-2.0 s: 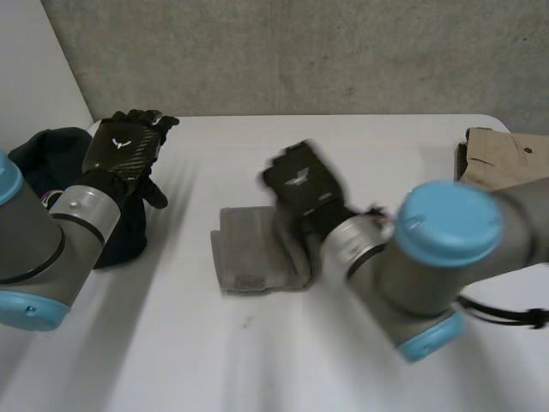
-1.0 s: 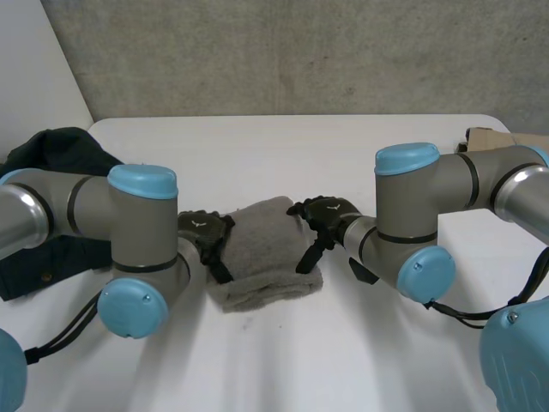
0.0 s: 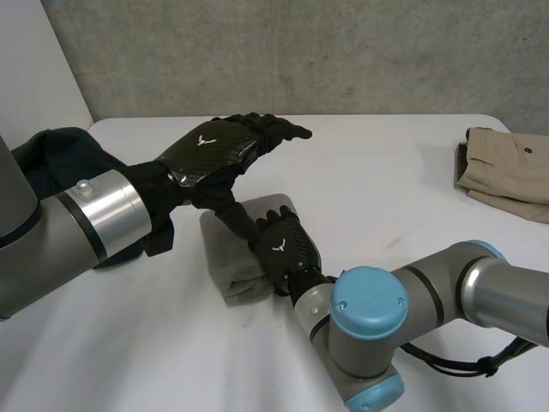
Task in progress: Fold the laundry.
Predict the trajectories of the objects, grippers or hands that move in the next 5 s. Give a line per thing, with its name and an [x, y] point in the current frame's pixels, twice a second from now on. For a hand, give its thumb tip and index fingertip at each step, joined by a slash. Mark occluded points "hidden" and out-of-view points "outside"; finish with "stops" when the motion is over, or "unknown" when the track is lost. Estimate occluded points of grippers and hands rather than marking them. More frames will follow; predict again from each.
grey towel: [253, 249] [398, 175] [514, 120] [513, 144] [513, 153] stops
dark navy shorts: [69, 212] [69, 212] [69, 212] [69, 212] [69, 212] [85, 187] [172, 116] [279, 264] [269, 273] [272, 258] [275, 242]
left robot hand: [256, 239]/[310, 134] [261, 208]/[313, 96] [267, 185]/[318, 67] [273, 194]/[327, 73] [208, 126]/[241, 25] [54, 151]/[71, 102] [141, 80]/[153, 41] [225, 221]/[234, 138] [228, 249]/[245, 220] [214, 220]/[235, 179] [200, 192]/[224, 138]
right robot hand: [279, 290]/[254, 240] [427, 189]/[409, 152] [545, 107]/[534, 82] outside outside [403, 201]/[379, 124] [436, 197]/[423, 119] [426, 240]/[413, 171] [350, 305]/[339, 264] [353, 260]/[343, 209] [357, 216]/[348, 154]

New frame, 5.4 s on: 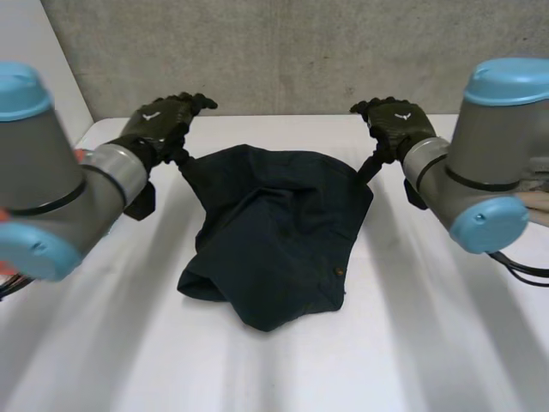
dark navy shorts: [277, 230] [278, 154] [279, 77] [279, 159] [262, 219] [254, 242] [254, 242] [259, 251] [303, 283] [293, 230] [298, 229]
left robot hand: [189, 169]/[215, 106] outside outside outside [160, 96]/[163, 77] [139, 136]/[148, 47] [172, 373]/[197, 296] [174, 354]/[196, 313] [176, 296]/[201, 256] [205, 179]/[220, 138] [206, 215]/[237, 134]
right robot hand: [359, 180]/[352, 110] outside outside outside [338, 107]/[335, 76] [365, 164]/[335, 88] [375, 290]/[348, 240] [390, 268]/[371, 236] [412, 283]/[389, 255] [393, 216]/[380, 185] [401, 275]/[380, 219]

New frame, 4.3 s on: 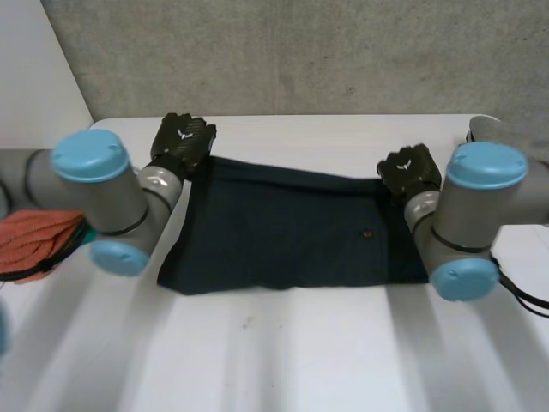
dark navy shorts: [292, 230] [296, 229] [319, 239] [308, 249] [293, 253] [296, 254] [296, 253] [289, 218] [468, 106] [513, 101] [512, 124]
left robot hand: [204, 165]/[213, 140] [205, 200]/[230, 136] [206, 214]/[226, 129] [207, 200]/[221, 110] [235, 245]/[250, 174] [251, 232]/[274, 152] [276, 237]/[328, 137] [286, 235]/[353, 128] [291, 189]/[352, 67] [226, 189]/[273, 81] [144, 200]/[174, 113]
right robot hand: [389, 192]/[380, 172] [398, 251]/[380, 205] [419, 236]/[404, 198] [348, 216]/[321, 168] [322, 247]/[296, 186] [350, 250]/[318, 183] [335, 271]/[301, 205] [317, 222]/[295, 180] [499, 112]/[485, 81] [502, 126]/[485, 85] [448, 171]/[425, 115]

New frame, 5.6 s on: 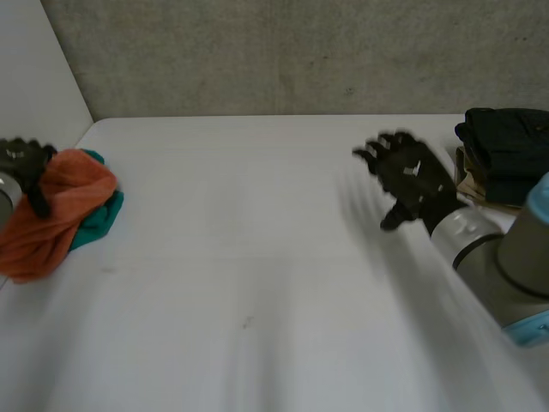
orange towel: [48, 212] [97, 99] [229, 207] [283, 212] [286, 146] [297, 136] [315, 196] [305, 207] [286, 200] [284, 224] [270, 134]
left robot hand: [45, 214]/[55, 151] [107, 47]/[107, 21] [194, 164]/[214, 92] [212, 163]/[233, 91] [184, 84]/[195, 42] [172, 100]/[178, 77] [176, 222]/[187, 200] [158, 199]/[168, 176] [122, 192]/[129, 172] [119, 207]/[130, 186] [108, 129]/[116, 104]
right robot hand: [384, 226]/[354, 152] [415, 211]/[395, 134] [429, 217]/[406, 141] [428, 177]/[408, 113] [417, 106]/[404, 61] [401, 120]/[389, 87] [388, 236]/[372, 204] [417, 267]/[402, 220] [463, 218]/[441, 182] [467, 212]/[440, 182] [456, 127]/[440, 98]

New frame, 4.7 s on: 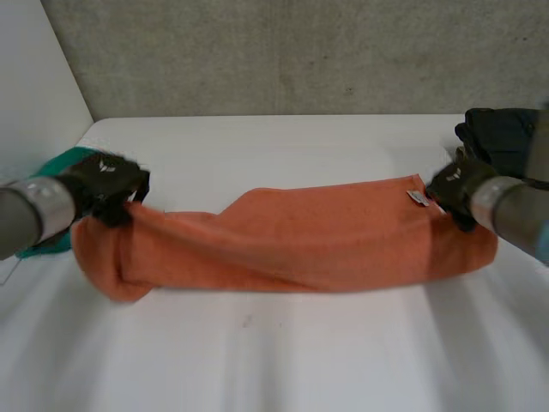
orange towel: [287, 242] [259, 62] [270, 162] [277, 206] [281, 220] [284, 227] [286, 227] [286, 227] [314, 230] [315, 228] [303, 232]
left robot hand: [127, 218]/[141, 197] [95, 70]/[99, 41] [131, 207]/[140, 183] [149, 232]/[164, 198] [159, 212]/[180, 162] [153, 208]/[174, 147] [123, 227]/[134, 164] [121, 221]/[138, 154] [129, 218]/[148, 146] [122, 215]/[137, 137] [150, 213]/[169, 132]
right robot hand: [456, 221]/[430, 192] [455, 64]/[447, 36] [436, 187]/[419, 159] [425, 209]/[410, 174] [417, 189]/[407, 144] [417, 196]/[405, 140] [427, 243]/[403, 175] [437, 266]/[414, 207] [500, 240]/[486, 204] [350, 194]/[331, 167] [292, 209]/[254, 146]

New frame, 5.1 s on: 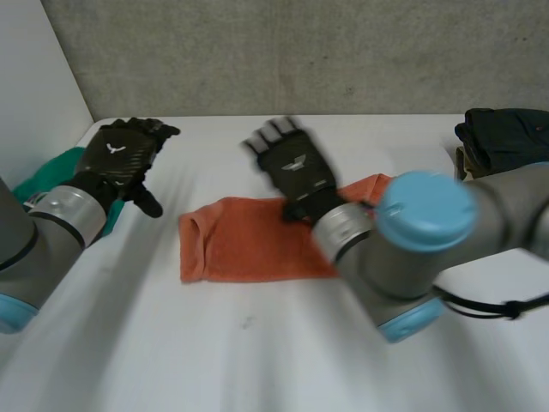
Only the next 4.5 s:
orange towel: [300, 233] [297, 234] [292, 235] [250, 232] [260, 241] [260, 239] [256, 241] [265, 243] [274, 245] [304, 254]
left robot hand: [158, 213]/[178, 131] [182, 231]/[205, 148] [181, 237]/[204, 154] [148, 219]/[163, 133] [196, 240]/[222, 154] [225, 236]/[237, 167] [155, 195]/[167, 121] [206, 214]/[223, 135] [171, 198]/[184, 125] [214, 231]/[230, 154]
right robot hand: [287, 215]/[245, 143] [393, 214]/[375, 167] [365, 210]/[347, 176] [253, 187]/[226, 160] [274, 205]/[232, 129] [341, 273]/[318, 233] [353, 266]/[330, 224] [363, 275]/[341, 231] [381, 277]/[359, 233] [412, 282]/[389, 240]

